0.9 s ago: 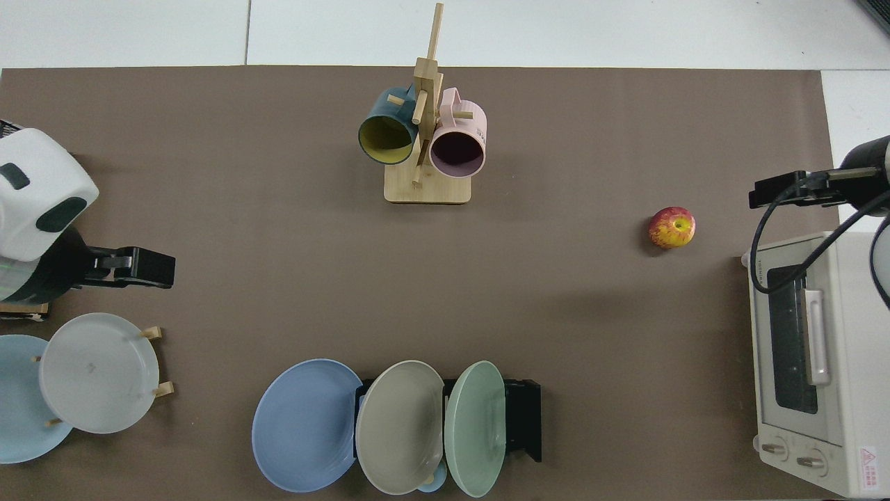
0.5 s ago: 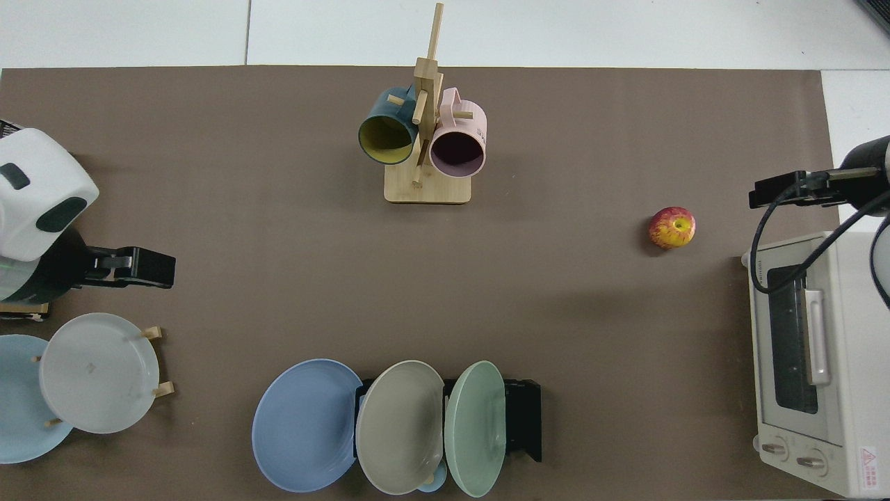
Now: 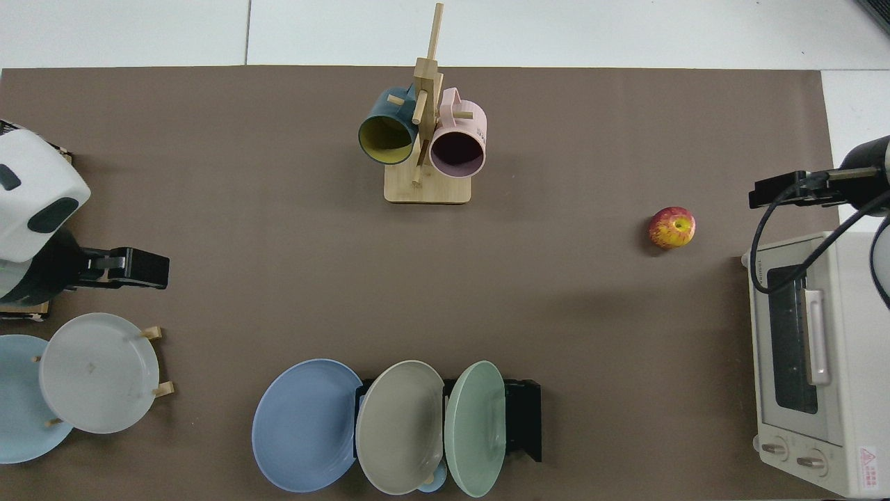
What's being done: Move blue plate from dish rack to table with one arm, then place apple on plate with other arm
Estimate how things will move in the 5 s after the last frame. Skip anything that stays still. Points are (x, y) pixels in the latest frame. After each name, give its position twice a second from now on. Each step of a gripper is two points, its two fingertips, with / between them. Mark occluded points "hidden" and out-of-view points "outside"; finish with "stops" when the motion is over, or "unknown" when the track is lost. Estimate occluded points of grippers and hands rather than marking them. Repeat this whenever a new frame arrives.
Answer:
blue plate: (307, 426) (307, 426) (307, 426) (307, 426) (307, 426) (309, 424) (304, 419) (273, 390) (288, 306) (371, 284) (422, 292)
red-yellow apple: (672, 227) (672, 227) (672, 227) (672, 227) (672, 227) (671, 225) (677, 218) (700, 210) (737, 213) stops
left gripper: (168, 267)/(167, 277) (242, 322)/(242, 332) (278, 422)/(284, 431) (285, 429)/(296, 436) (277, 429)/(292, 436) (280, 430)/(289, 434) (272, 424)/(278, 428) (234, 399)/(240, 403) (260, 307)/(261, 314) (331, 283)/(332, 290) (387, 288)/(389, 294)
right gripper: (765, 185)/(765, 203) (765, 185)/(765, 203) (744, 192)/(744, 212) (687, 196)/(689, 229) (674, 203)/(679, 241) (670, 206)/(674, 241) (673, 202)/(677, 235) (692, 197)/(696, 228) (721, 206)/(726, 230) stops

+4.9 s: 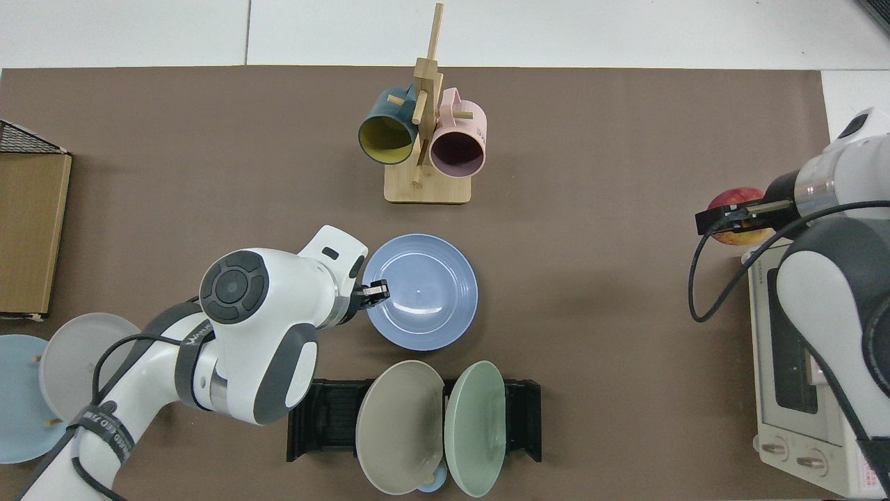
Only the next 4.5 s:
red-yellow apple: (738, 216) (736, 217) (698, 225) (611, 245) hidden hidden hidden (427, 308) stops
left gripper: (385, 288)/(387, 294) (394, 289)/(396, 295) (382, 284)/(384, 292) (244, 272)/(243, 283) (144, 278)/(143, 288) stops
right gripper: (723, 209)/(729, 232) (720, 210)/(726, 234) (681, 217)/(687, 241) (593, 238)/(598, 262) (489, 265)/(491, 295) (437, 285)/(438, 319) (427, 289)/(427, 326) (422, 273)/(422, 311) (435, 254)/(435, 284) (587, 211)/(589, 233)

